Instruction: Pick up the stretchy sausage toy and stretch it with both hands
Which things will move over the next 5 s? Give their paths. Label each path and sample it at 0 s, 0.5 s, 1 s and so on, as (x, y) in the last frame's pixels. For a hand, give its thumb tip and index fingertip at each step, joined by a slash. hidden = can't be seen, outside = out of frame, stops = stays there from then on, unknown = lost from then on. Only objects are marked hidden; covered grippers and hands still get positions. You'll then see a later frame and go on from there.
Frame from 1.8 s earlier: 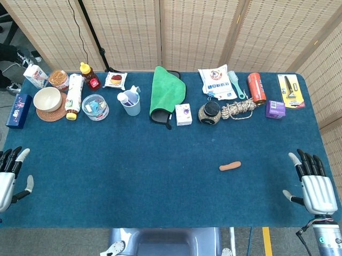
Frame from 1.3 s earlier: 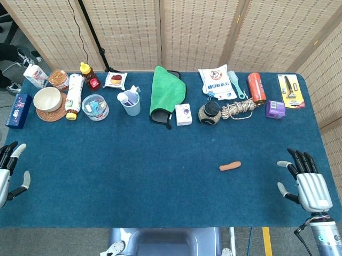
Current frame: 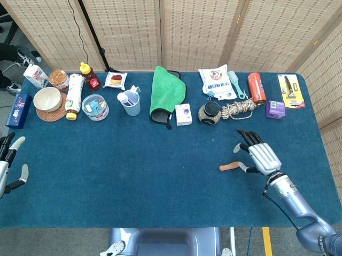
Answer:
orange stretchy sausage toy: (230, 166) (230, 166) (230, 166) (230, 166) (230, 166) (226, 166) (220, 165) (210, 167) (200, 166) stops
left hand: (25, 165)/(24, 138) (25, 165)/(24, 138) (24, 165)/(23, 138) (23, 165)/(22, 138) (21, 166)/(20, 138) (34, 165)/(36, 142) (60, 165)/(67, 147) (99, 169)/(111, 154) (127, 174)/(144, 162) (141, 175)/(157, 163) (143, 177)/(162, 160)
right hand: (238, 163)/(234, 151) (236, 167)/(231, 158) (236, 168)/(232, 160) (238, 168)/(234, 161) (237, 168)/(235, 162) (234, 167)/(231, 161) (228, 167)/(225, 161) (218, 168)/(215, 162) (209, 167)/(206, 161) (206, 167)/(203, 161) (206, 166)/(203, 161)

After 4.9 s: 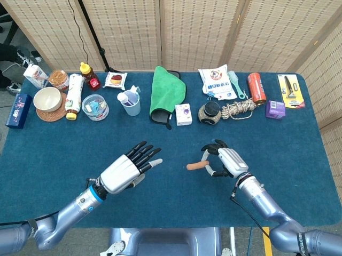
orange stretchy sausage toy: (198, 165) (198, 166) (191, 168) (185, 170) (181, 172) (177, 173) (174, 175) stops
left hand: (144, 175)/(162, 161) (140, 183)/(161, 159) (150, 179)/(165, 167) (159, 181)/(173, 170) (165, 181)/(177, 171) (163, 179)/(174, 170) (164, 180)/(174, 171) (165, 181)/(175, 172) (167, 181)/(174, 173) stops
right hand: (206, 166)/(203, 161) (206, 166)/(203, 161) (200, 167)/(196, 163) (194, 169)/(190, 164) (190, 170)/(185, 166) (186, 171)/(182, 167) (184, 172)/(179, 168) stops

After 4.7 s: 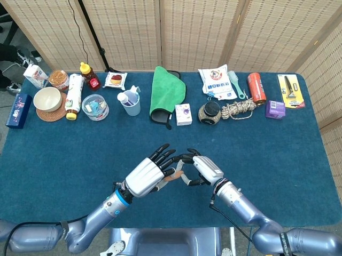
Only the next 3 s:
orange stretchy sausage toy: (173, 177) (173, 174) (174, 171) (176, 166) (178, 160) (175, 154) (171, 151)
left hand: (167, 180)/(174, 174) (166, 177)/(172, 172) (164, 173)/(169, 169) (158, 165)/(163, 162) (151, 155)/(154, 151) (131, 143)/(134, 139) (112, 133)/(116, 129)
right hand: (182, 174)/(177, 171) (183, 174)/(179, 169) (186, 172)/(182, 168) (194, 168)/(190, 164) (203, 165)/(199, 161) (219, 163)/(216, 159) (228, 163)/(225, 159)

